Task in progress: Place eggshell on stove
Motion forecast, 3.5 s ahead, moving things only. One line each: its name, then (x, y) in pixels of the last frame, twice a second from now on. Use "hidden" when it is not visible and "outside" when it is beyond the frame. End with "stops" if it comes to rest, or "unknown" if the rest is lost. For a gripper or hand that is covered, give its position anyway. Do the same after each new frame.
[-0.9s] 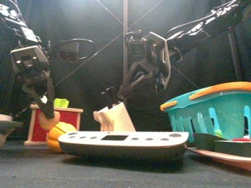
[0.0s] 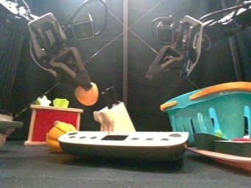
brown eggshell: (86, 94) (105, 103) (119, 113) (118, 118) (119, 118) (123, 118) (125, 119) (126, 119)
robot's left gripper: (80, 71) (101, 79) (110, 94) (112, 97) (113, 91) (110, 89) (106, 98) (106, 92)
robot's right gripper: (159, 64) (164, 61) (164, 64) (163, 65) (163, 68) stops

